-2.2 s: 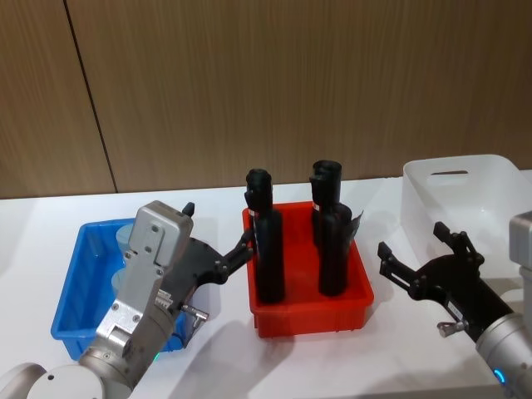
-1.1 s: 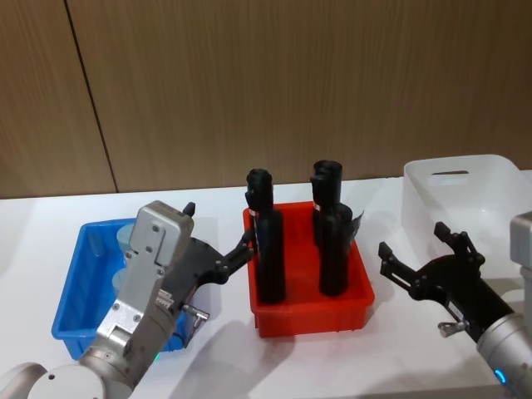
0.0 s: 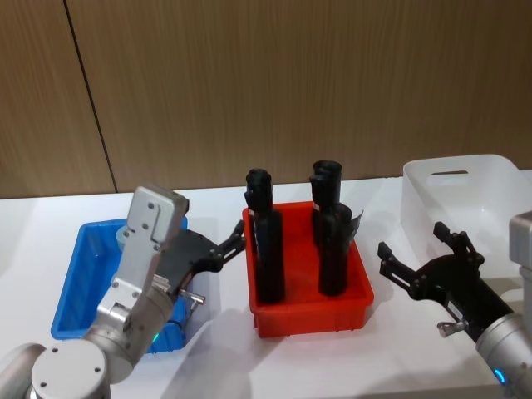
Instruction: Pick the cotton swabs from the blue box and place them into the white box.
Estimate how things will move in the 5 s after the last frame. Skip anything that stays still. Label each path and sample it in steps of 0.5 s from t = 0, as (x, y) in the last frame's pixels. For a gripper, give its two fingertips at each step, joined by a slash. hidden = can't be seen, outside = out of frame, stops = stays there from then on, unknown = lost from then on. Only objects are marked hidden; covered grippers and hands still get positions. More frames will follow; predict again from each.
cotton swab jar with blue lid: hidden hidden hidden (130, 294) (130, 294) (130, 294) (130, 294) (132, 285) (134, 274) (135, 262) (158, 238)
robot's left gripper: (186, 209)/(238, 229) (157, 216)/(209, 229) (130, 231)/(181, 238) (120, 243)/(171, 246) (111, 256)/(161, 256) (104, 271)/(154, 271) (107, 283)/(156, 282) (114, 289)/(159, 289) (115, 289)/(147, 290) (115, 262)/(148, 267) (137, 227)/(170, 233)

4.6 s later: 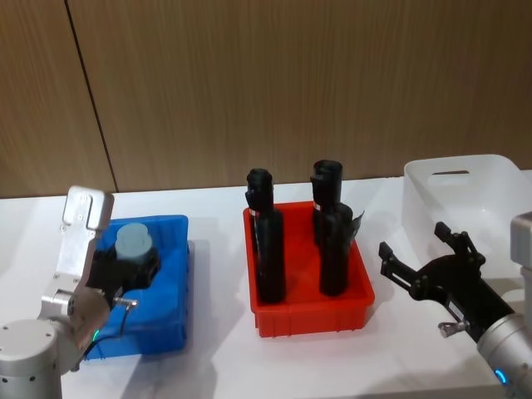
cotton swab jar with blue lid: (136, 260) (164, 232) (193, 217) (223, 211) (244, 207) (250, 207) stops
robot's left gripper: (118, 254)/(151, 259) (143, 222)/(176, 229) (175, 204)/(207, 213) (209, 196)/(239, 207) (229, 194)/(258, 207) (235, 194)/(263, 206) stops
robot's right gripper: (382, 245)/(436, 226) (382, 246)/(436, 226) (382, 245)/(436, 226) (382, 245)/(436, 226) (382, 245)/(436, 226) (382, 247)/(435, 225) (373, 256)/(420, 229) (355, 262)/(397, 233) (339, 255)/(379, 227) (321, 250)/(359, 222) (301, 252)/(338, 224)

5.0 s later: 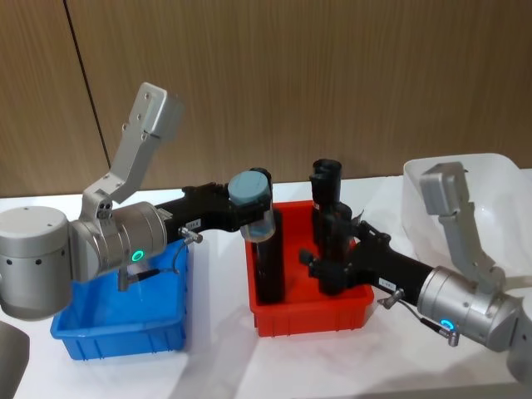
robot's right gripper: (301, 252)/(338, 224) (287, 253)/(323, 224) (272, 250)/(307, 221) (259, 242)/(295, 214) (248, 239)/(283, 213) (239, 239)/(274, 213) (237, 237)/(267, 214) (239, 233)/(261, 216) (237, 232)/(260, 215) stops

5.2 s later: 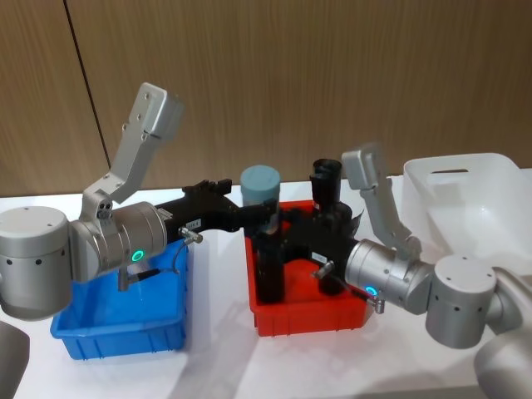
cotton swab jar with blue lid: (261, 201) (296, 189) (330, 170) (362, 155) (397, 151) (427, 162) (456, 172) (465, 234) (471, 231) stops
robot's right gripper: (247, 225)/(271, 209) (279, 213)/(303, 198) (311, 193)/(335, 180) (342, 175)/(368, 164) (389, 166)/(417, 157) (432, 172)/(460, 166) (457, 187)/(485, 183) (457, 198)/(496, 194) (458, 199)/(501, 196) (461, 193)/(505, 189) (470, 172)/(518, 165)

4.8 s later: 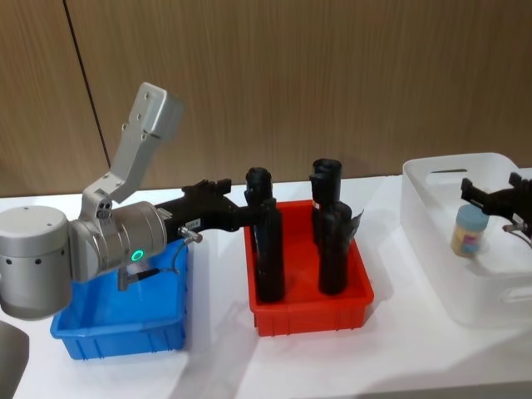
robot's left gripper: (229, 191)/(271, 210) (229, 191)/(271, 210) (226, 192)/(269, 213) (212, 200)/(258, 223) (199, 207)/(250, 231) (192, 212)/(246, 237) stops
robot's right gripper: (466, 180)/(512, 175) (478, 159)/(530, 150) (472, 161)/(526, 152) (436, 193)/(489, 180) (398, 230)/(451, 212) (382, 246)/(436, 226) (382, 245)/(436, 226) (382, 245)/(435, 226) (374, 246)/(423, 226) (362, 235)/(405, 218) (348, 223)/(387, 209)

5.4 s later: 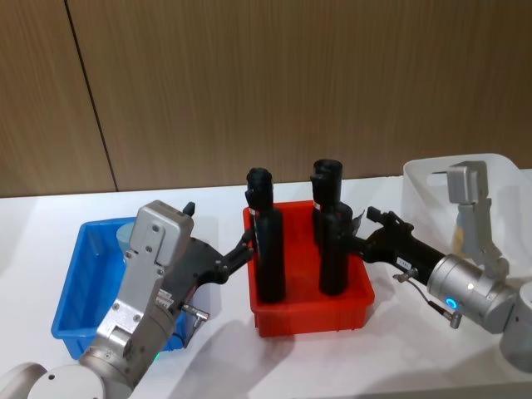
black wrapped bottle: (335, 249) (335, 249) (335, 249) (335, 249) (335, 249) (334, 249) (334, 246) (336, 223) (349, 186) (398, 148) (461, 141)
robot's right gripper: (332, 227)/(368, 210) (319, 235)/(353, 215) (315, 235)/(348, 215) (319, 230)/(352, 211) (320, 227)/(351, 208) (310, 222)/(339, 204) (312, 212)/(330, 201) (312, 195)/(329, 185) (326, 147)/(346, 136) (376, 105)/(399, 94) (441, 101)/(469, 91)

